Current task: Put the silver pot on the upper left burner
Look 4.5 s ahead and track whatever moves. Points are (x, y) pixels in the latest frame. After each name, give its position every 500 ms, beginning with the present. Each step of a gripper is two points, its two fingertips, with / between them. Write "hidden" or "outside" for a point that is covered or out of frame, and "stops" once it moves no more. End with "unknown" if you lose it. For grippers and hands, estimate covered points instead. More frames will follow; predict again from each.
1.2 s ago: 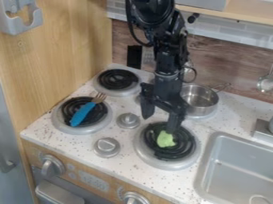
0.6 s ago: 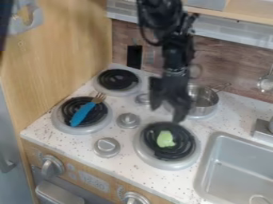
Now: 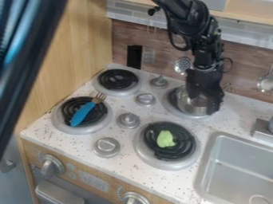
silver pot: (198, 100) (197, 100) (193, 102) (170, 99) (147, 97) (130, 89) (116, 79) (115, 80) (114, 81) (113, 82)
black robot gripper: (192, 98)/(211, 114) (196, 104)/(212, 118) (199, 115)/(205, 122) (177, 110)/(183, 116) (155, 105)/(160, 110) (139, 96)/(143, 100) (126, 84)/(130, 87) (125, 84)/(130, 89) (121, 83)/(132, 92) (118, 81)/(134, 93)

